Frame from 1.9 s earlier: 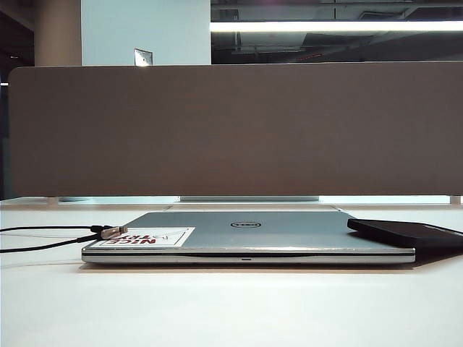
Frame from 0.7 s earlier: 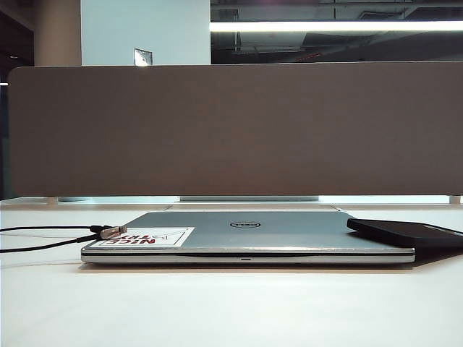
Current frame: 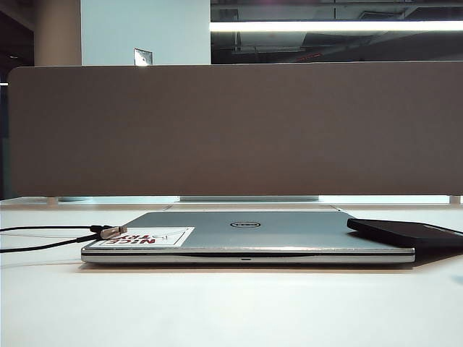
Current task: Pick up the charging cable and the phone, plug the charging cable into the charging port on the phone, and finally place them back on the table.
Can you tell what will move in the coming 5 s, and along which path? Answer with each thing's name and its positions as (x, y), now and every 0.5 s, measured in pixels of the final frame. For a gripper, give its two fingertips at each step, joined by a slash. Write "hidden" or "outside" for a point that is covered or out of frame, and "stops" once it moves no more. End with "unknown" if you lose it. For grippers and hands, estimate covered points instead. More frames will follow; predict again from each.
robot's left gripper: outside (78, 9)/(81, 7) (79, 9)/(82, 7) (79, 9)/(82, 7) (88, 34)/(91, 32) (102, 82)/(104, 82) (84, 120)/(86, 120) (63, 169)/(71, 196) (82, 195)/(78, 230) (88, 209)/(84, 246) (89, 214)/(84, 252)
robot's right gripper: outside outside outside outside (455, 71)/(456, 71) (438, 24)/(439, 24) (421, 18)/(422, 18) (420, 13)/(421, 14) stops

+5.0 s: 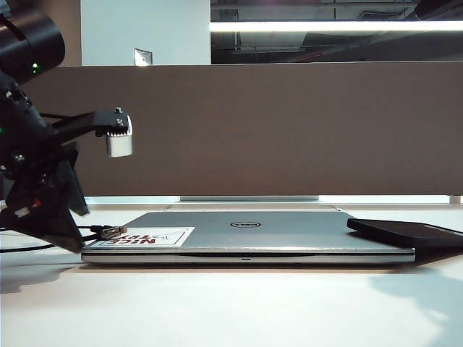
black charging cable with silver plug: (111, 233) (111, 233) (111, 233) (111, 233) (129, 189) (174, 108) (205, 47) (208, 49) (210, 67) (211, 75) (211, 75)
robot's left gripper: (89, 215)/(84, 253) (89, 224)/(83, 263) (88, 238)/(84, 261) (95, 246)/(94, 253) (115, 200)/(115, 203) (166, 132)/(169, 131) (211, 73)/(214, 70) (205, 79)/(209, 76) (208, 103)/(211, 101) stops
robot's right gripper: (419, 11)/(419, 12) (419, 11)/(419, 12) (419, 11)/(419, 12) (419, 11)/(419, 12) (417, 8)/(417, 8) (424, 14)/(425, 14) (446, 26)/(447, 27) (456, 116)/(457, 116) (432, 159)/outside (405, 183)/(462, 245) (402, 204)/(453, 261)

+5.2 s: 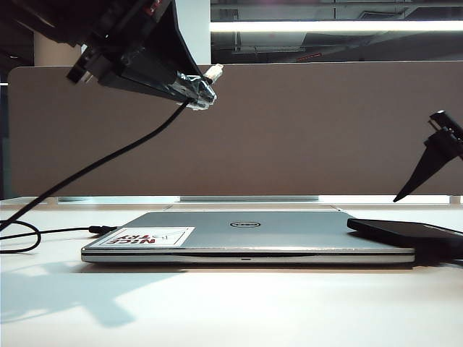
black smartphone: (409, 233) (397, 227) (384, 220) (377, 203) (402, 179) (441, 144) (454, 165) (454, 208) (451, 223) (448, 220) (429, 187)
robot's right gripper: (400, 205)/(448, 260) (388, 204)/(431, 258) (388, 210)/(420, 251) (399, 216)/(402, 221) (424, 177)/(429, 181) outside outside outside outside (458, 245)/outside (442, 206)/(447, 207)

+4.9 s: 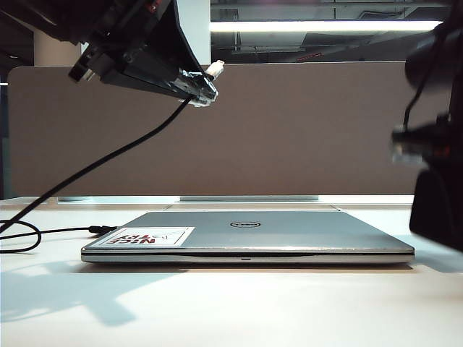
black charging cable with silver plug: (213, 72) (211, 82) (213, 92) (215, 101) (221, 104) (222, 105) (223, 106) (223, 107) (226, 101) (224, 106) (258, 103)
black smartphone: (445, 210) (377, 109) (327, 89) (278, 72) (255, 68) (244, 68) (238, 68) (237, 69) (238, 66) (233, 69) (269, 70)
robot's left gripper: (210, 99)/(213, 97) (208, 108)/(212, 106) (201, 149)/(205, 146) (215, 127)/(219, 124) (224, 135)/(227, 132) (225, 132)/(229, 129) (225, 132)/(229, 129) (225, 133)/(229, 130) (230, 124)/(233, 121) (219, 125)/(250, 97) (225, 79)/(230, 74)
robot's right gripper: (462, 239)/outside (347, 117)/(350, 120) (306, 83)/(308, 86) (263, 65)/(263, 70) (237, 61)/(237, 65) (226, 60)/(227, 65) (225, 61)/(226, 65) (219, 60)/(219, 64) (218, 57)/(219, 61) (217, 61)/(217, 66) (256, 60)/(256, 64)

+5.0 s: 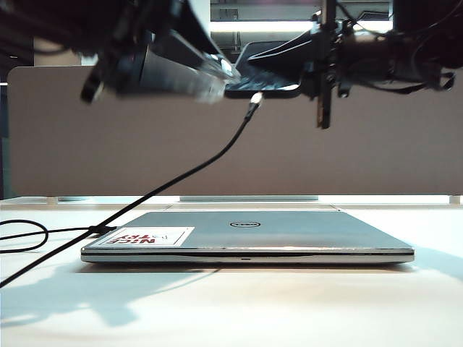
black charging cable with silver plug: (255, 102) (326, 119) (446, 152) hidden hidden (454, 255) (452, 259) stops
black smartphone: (266, 69) (326, 88) (422, 127) (429, 189) (426, 213) (426, 230) (427, 239) stops
robot's left gripper: (222, 89)/(235, 77) (186, 32)/(188, 29) (174, 14)/(176, 12) (174, 14)/(176, 12) (174, 14)/(176, 12) (174, 14)/(176, 12) (171, 5)/(173, 3) outside outside (49, 47)/(52, 44) (60, 100)/(62, 98)
robot's right gripper: (252, 62)/(253, 66) (311, 95)/(312, 99) (398, 137)/(400, 139) (418, 203)/(421, 205) (411, 225)/(415, 227) (411, 219)/(433, 231) (441, 152)/(445, 153) (430, 47)/(430, 47) outside outside outside

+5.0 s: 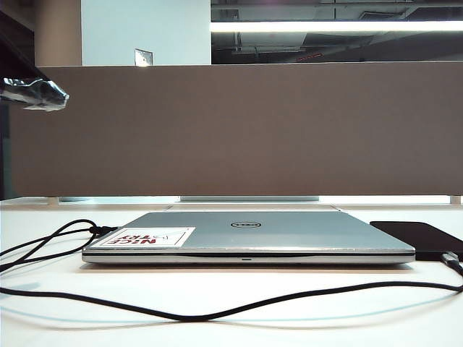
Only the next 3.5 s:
robot's left gripper: (61, 100)/(63, 98) (65, 124)/(67, 122) (1, 83)/(4, 82) outside stops

